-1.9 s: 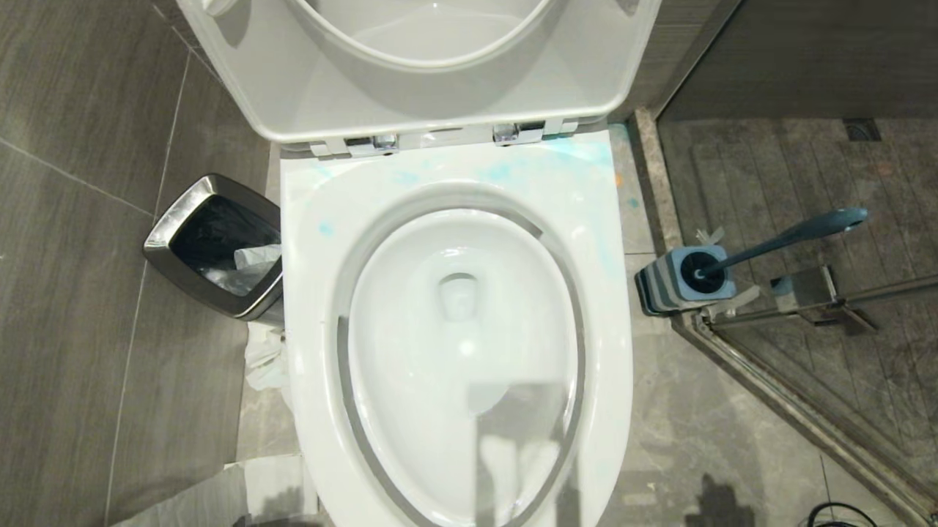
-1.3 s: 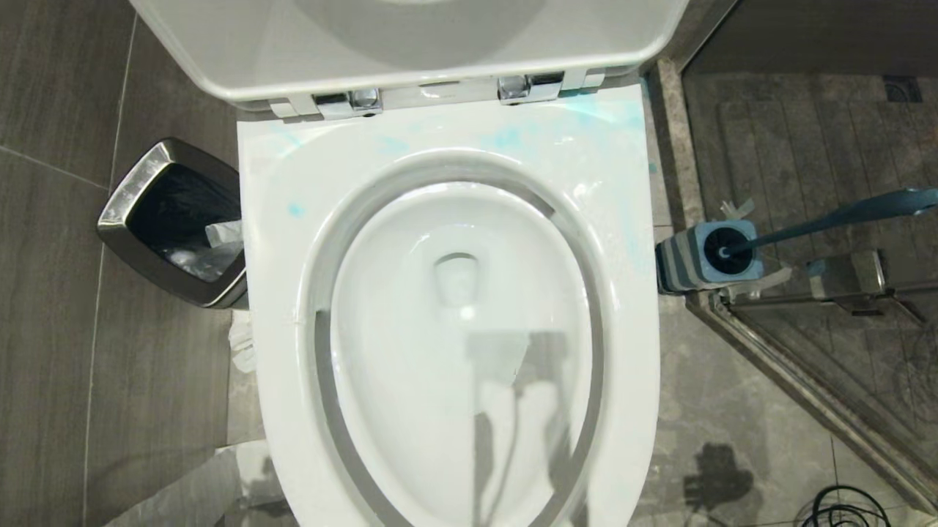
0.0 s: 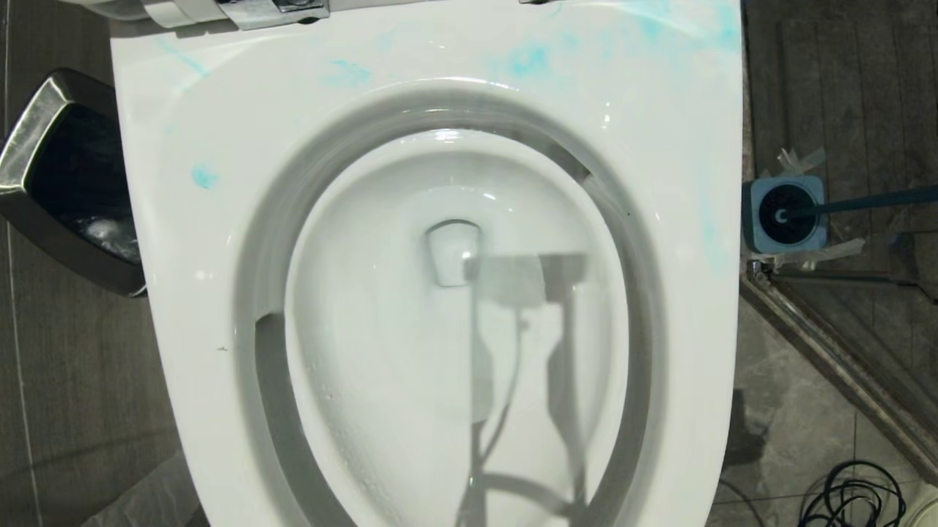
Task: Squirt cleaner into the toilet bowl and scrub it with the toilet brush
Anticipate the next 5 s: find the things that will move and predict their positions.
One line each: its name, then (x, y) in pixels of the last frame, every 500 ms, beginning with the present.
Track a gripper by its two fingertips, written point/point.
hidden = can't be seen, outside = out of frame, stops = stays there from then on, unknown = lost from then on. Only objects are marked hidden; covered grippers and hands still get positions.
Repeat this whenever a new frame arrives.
robot's right gripper: outside outside outside (799, 336)/(801, 336) (713, 291)/(714, 291) (671, 256)/(700, 252) (630, 246)/(684, 239) (603, 209)/(663, 198) (604, 168)/(668, 151) (603, 142)/(671, 122) (599, 132)/(669, 109)

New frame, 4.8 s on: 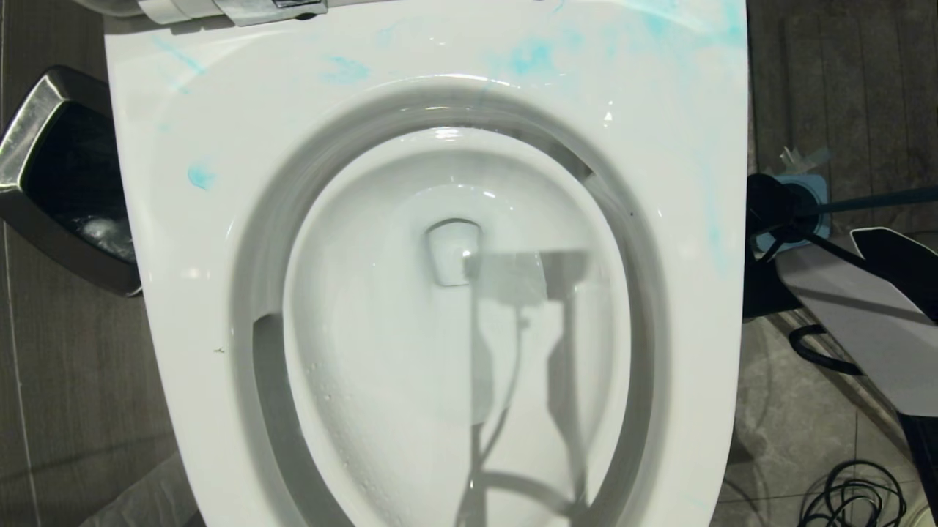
white cleaner bottle with orange cap: hidden hidden hidden (703, 97) (751, 61) (823, 30) (928, 49) (937, 81) (937, 81) (937, 81) (911, 68)
robot's right gripper: (601, 134)/(670, 113) (608, 117)/(663, 100) (617, 115)/(651, 104) (640, 85)/(677, 73) (720, 12)/outside outside outside outside outside outside outside

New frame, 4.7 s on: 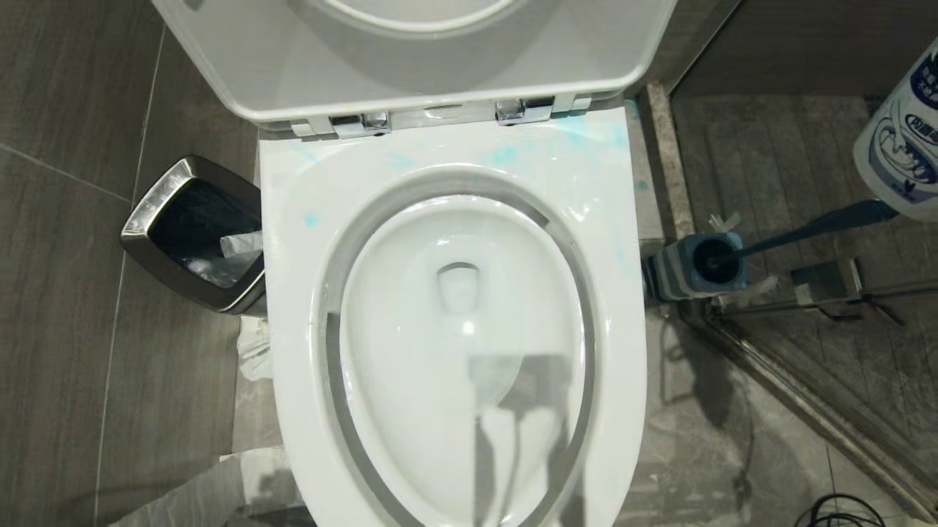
white cleaner bottle with orange cap: (937, 81) (898, 62) (857, 44) (702, 64) (648, 79) (631, 79) (617, 76) (611, 63) (606, 47) (600, 32) (572, 33)
robot's right gripper: outside outside outside (674, 4)/outside (593, 61)/(642, 8) (607, 74)/outside (616, 93)/(627, 14) (609, 105)/(596, 37) (630, 47)/outside (623, 53)/outside (598, 57)/outside

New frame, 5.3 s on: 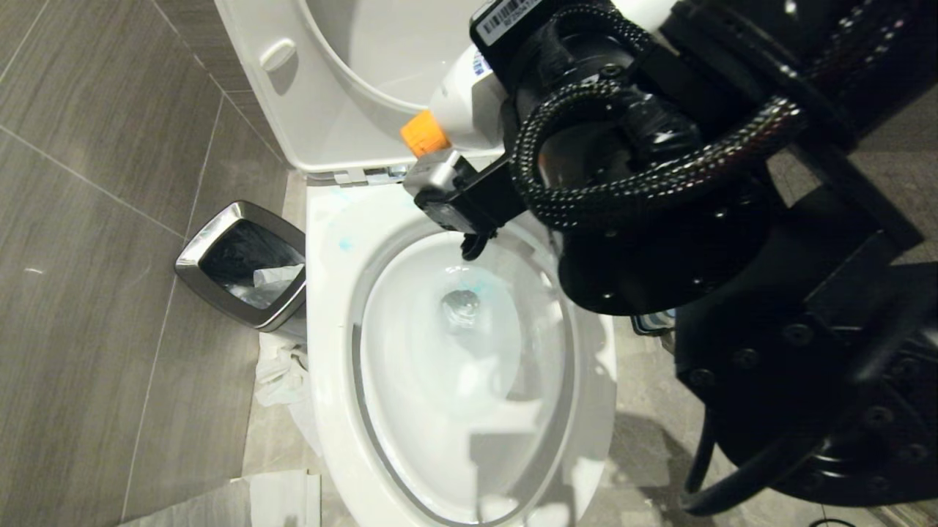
white cleaner bottle with orange cap: (542, 34) (501, 50) (473, 75) (485, 102) (561, 116) (650, 111) (676, 100) (694, 92) (682, 97) (669, 101) (654, 97)
robot's right gripper: (559, 68)/(527, 7) (515, 90)/(481, 36) (480, 114)/(442, 64) (463, 155)/(419, 111) (511, 191)/(466, 150) (607, 197)/(566, 153) (648, 178)/(613, 134) (615, 167)/(584, 119) (595, 165)/(562, 119) (596, 164)/(567, 114) (597, 175)/(597, 115)

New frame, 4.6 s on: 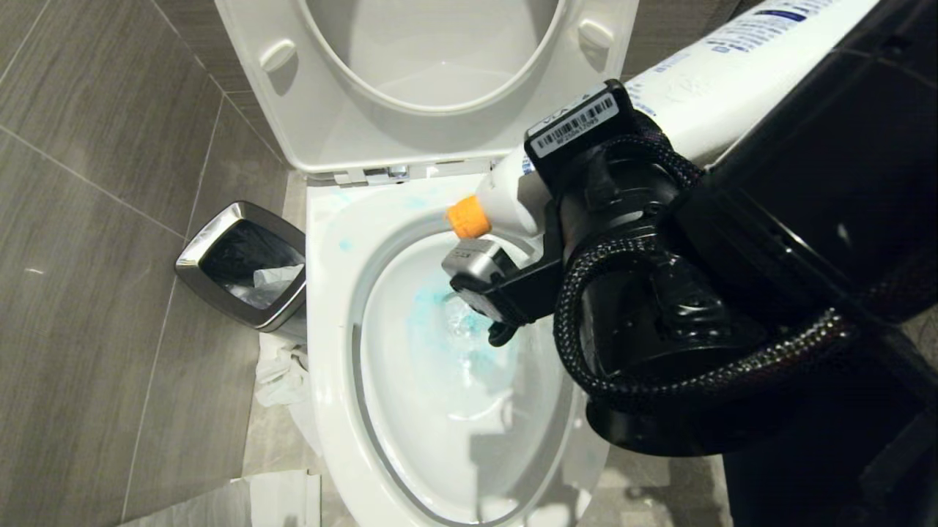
white cleaner bottle with orange cap: (667, 102) (651, 96) (635, 89) (613, 97) (572, 154) (578, 172) (661, 160) (767, 161) (802, 140) (728, 125) (663, 139)
robot's right gripper: (604, 170)/(580, 118) (595, 174)/(596, 114) (618, 140)/(600, 81) (613, 119)/(595, 59) (572, 184)/(571, 125) (540, 199)/(572, 153) (617, 139)/(663, 108) (738, 162)/(790, 137) (767, 104)/(817, 91) (705, 106)/(743, 93) (647, 127)/(677, 116)

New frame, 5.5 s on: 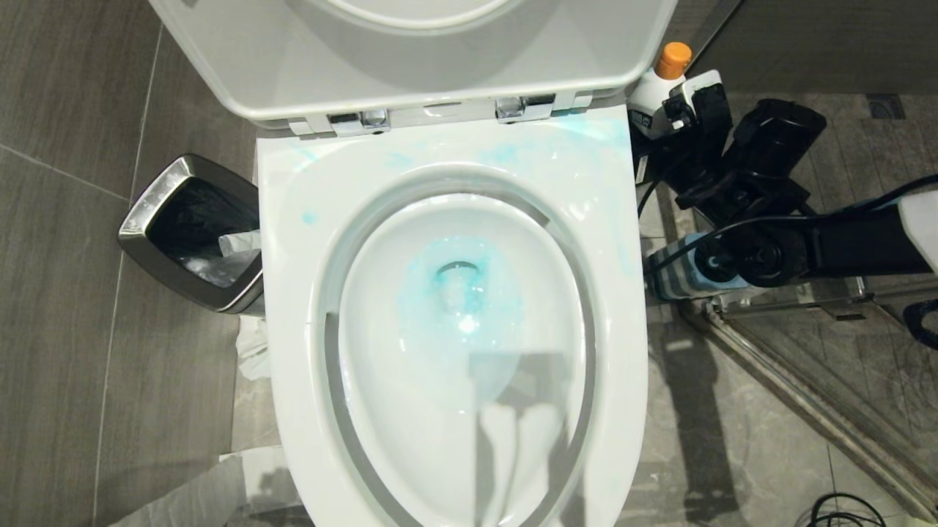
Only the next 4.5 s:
robot's right gripper: (621, 129)/(649, 119) (612, 140)/(639, 130) (610, 125)/(637, 116) (601, 140)/(627, 131) (599, 140)/(624, 132) (599, 141)/(632, 131) (593, 146)/(645, 131) (598, 188)/(659, 171) (679, 189)/(718, 179) (840, 172)/(843, 172)

